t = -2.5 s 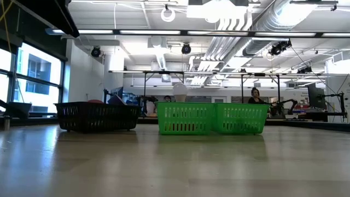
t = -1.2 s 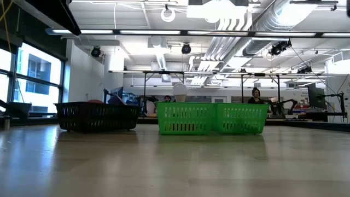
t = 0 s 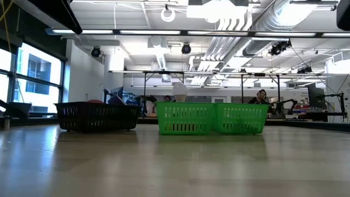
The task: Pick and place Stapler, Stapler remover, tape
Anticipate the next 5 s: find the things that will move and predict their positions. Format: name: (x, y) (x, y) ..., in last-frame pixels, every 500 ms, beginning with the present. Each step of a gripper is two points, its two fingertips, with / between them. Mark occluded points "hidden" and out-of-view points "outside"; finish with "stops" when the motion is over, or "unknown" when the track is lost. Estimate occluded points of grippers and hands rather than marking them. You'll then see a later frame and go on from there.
red stapler: hidden hidden hidden hidden hidden hidden hidden (331, 103) (263, 48) (192, 47) (190, 109)
robot's right gripper: outside outside outside outside outside outside outside outside (261, 32)/(260, 35) (195, 45)/(197, 45) (194, 103)/(196, 103)

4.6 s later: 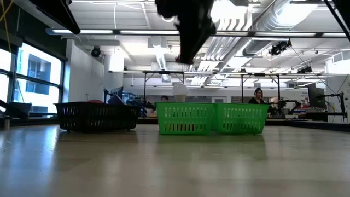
red stapler: (184, 59) (192, 121) (190, 125) stops
robot's left gripper: (79, 31)/(72, 24) (80, 30)/(73, 23) (80, 30)/(74, 23) (123, 5)/(118, 0) (149, 10)/outside (106, 16)/(101, 6) (86, 44)/(76, 38) (70, 68)/(52, 62) (59, 56)/(34, 49) (90, 75)/(80, 70) (90, 73)/(80, 67)
robot's right gripper: (190, 57)/(191, 58) (195, 107)/(198, 107) (183, 70)/(189, 75) outside outside outside outside/(306, 18) (331, 8)/(296, 27) (317, 17)/(288, 33) (293, 33)/(275, 44) (290, 30)/(272, 42)

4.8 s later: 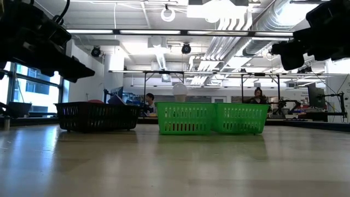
robot's left gripper: (91, 75)/(82, 70) (88, 67)/(79, 61) (85, 63)/(75, 58) (82, 62)/(71, 54) (92, 65)/(90, 58) (95, 60)/(91, 54) (94, 56)/(89, 49) (94, 57)/(89, 50) (93, 59)/(87, 52) (78, 49)/(61, 39) (73, 47)/(55, 36)
robot's right gripper: (291, 37)/(273, 48) (285, 32)/(270, 45) (296, 16)/(279, 29) (291, 25)/(276, 37) stops

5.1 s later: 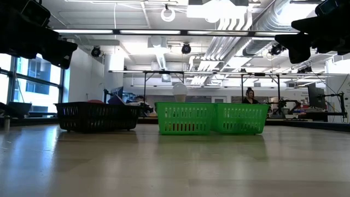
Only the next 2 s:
robot's left gripper: (73, 47)/(55, 36) (74, 47)/(55, 37) (73, 47)/(55, 36) (73, 40)/(55, 29) (73, 41)/(55, 29)

